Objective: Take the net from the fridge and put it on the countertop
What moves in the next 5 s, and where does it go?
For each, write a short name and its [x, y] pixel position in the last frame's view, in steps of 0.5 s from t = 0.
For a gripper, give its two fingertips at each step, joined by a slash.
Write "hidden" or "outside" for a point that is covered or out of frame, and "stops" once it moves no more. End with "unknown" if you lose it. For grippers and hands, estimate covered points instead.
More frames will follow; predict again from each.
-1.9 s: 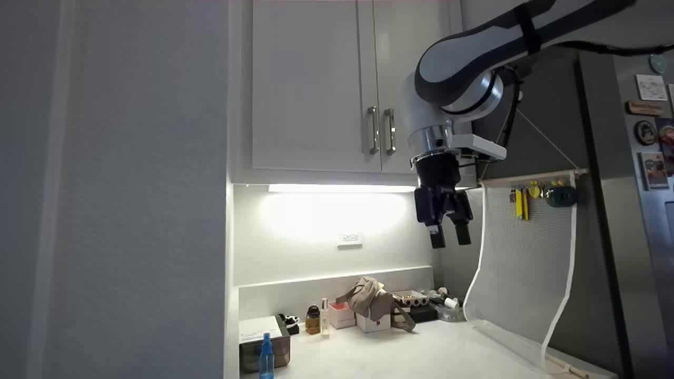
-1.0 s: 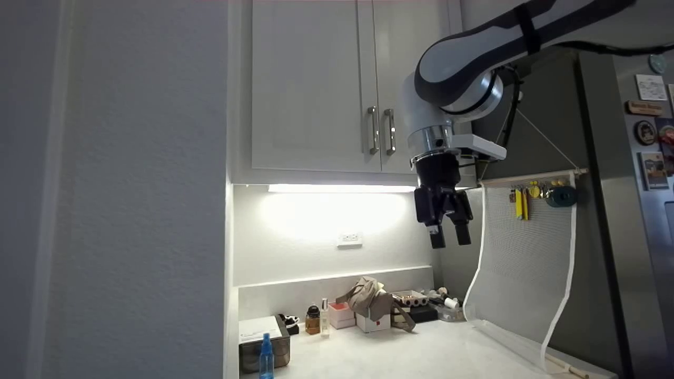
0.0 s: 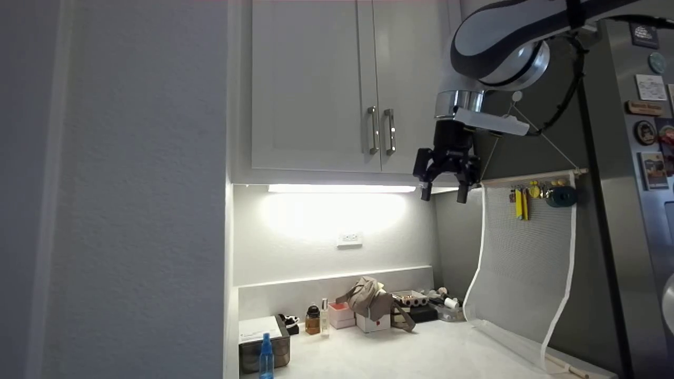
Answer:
gripper: [458, 203]/[425, 200] [489, 170]/[452, 168] [528, 141]/[490, 142] [562, 128]/[522, 132] [581, 123]/[540, 132] [581, 113]/[543, 124] [581, 112]/[543, 125] [580, 112]/[544, 127] [580, 112]/[544, 129] [578, 113]/[542, 129] [574, 113]/[537, 128]

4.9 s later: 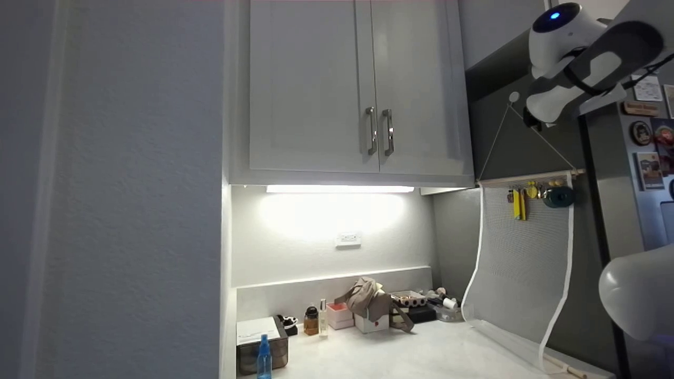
gripper: [576, 113]/[539, 128] [496, 144]/[466, 154] [457, 160]/[431, 166] [472, 143]/[445, 149] [515, 127]/[482, 135] [558, 117]/[520, 127] [572, 115]/[533, 126] [563, 114]/[526, 126] [562, 114]/[527, 127] [558, 115]/[524, 128] [524, 131]/[495, 144]

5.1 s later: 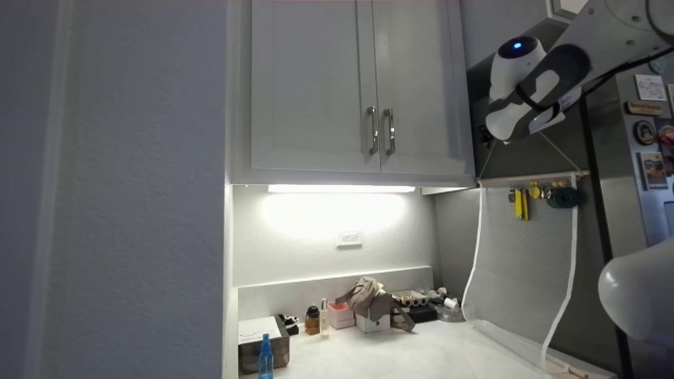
gripper: [516, 132]/[488, 145] [518, 127]/[489, 141] [551, 112]/[518, 131] [578, 102]/[545, 126] [571, 103]/[541, 127] [563, 104]/[536, 128] [559, 106]/[534, 129] [547, 113]/[529, 131] [532, 127]/[528, 131] [526, 127]/[526, 127] [520, 111]/[520, 111]

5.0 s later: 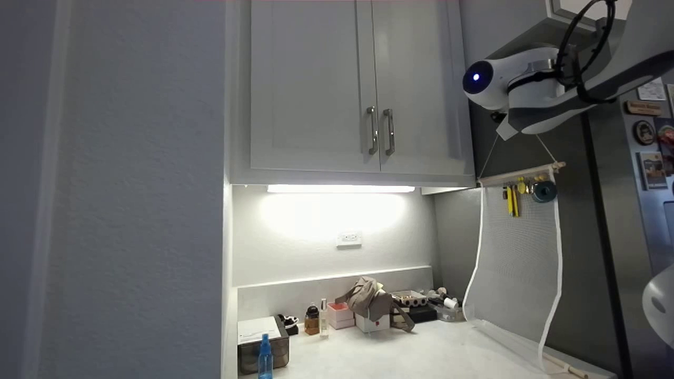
gripper: [520, 111]/[520, 111] [530, 101]/[515, 112] [541, 94]/[512, 114] [539, 103]/[520, 116] [532, 110]/[522, 117] [538, 106]/[513, 124] [546, 99]/[518, 119] [546, 98]/[520, 118] [538, 103]/[524, 115] [530, 109]/[530, 110] [529, 106]/[528, 107]

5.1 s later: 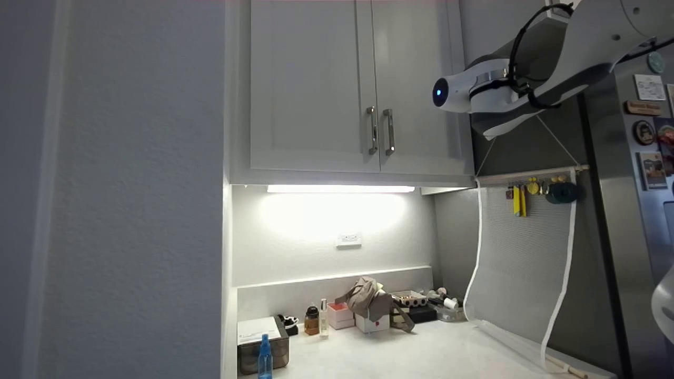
white mesh hanging net: [521, 262] [522, 259] [528, 260] [503, 267] [457, 263] [431, 265] [407, 267] [379, 269] [373, 278] [396, 299] [424, 307]
gripper: [528, 104]/[527, 104] [517, 91]/[516, 91] [507, 93]/[506, 93] [468, 89]/[468, 89] [431, 75]/[431, 76] [405, 67]/[405, 68] [373, 73]/[373, 74] [347, 82]/[347, 82] [371, 87]/[371, 87] [409, 118]/[409, 119] [436, 163]/[436, 163]

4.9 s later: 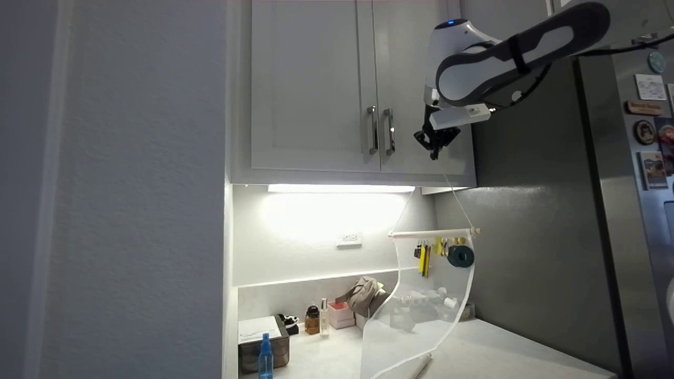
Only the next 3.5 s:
white mesh hanging net: [421, 304] [440, 327] [447, 341] [447, 351] [455, 356] stops
gripper: [433, 157]/[433, 157] [455, 190]/[455, 190] [475, 212]/[475, 212] [487, 234]/[487, 234] [498, 250]/[496, 250] [500, 246]/[483, 249] [494, 241]/[469, 245] [495, 242]/[470, 246]

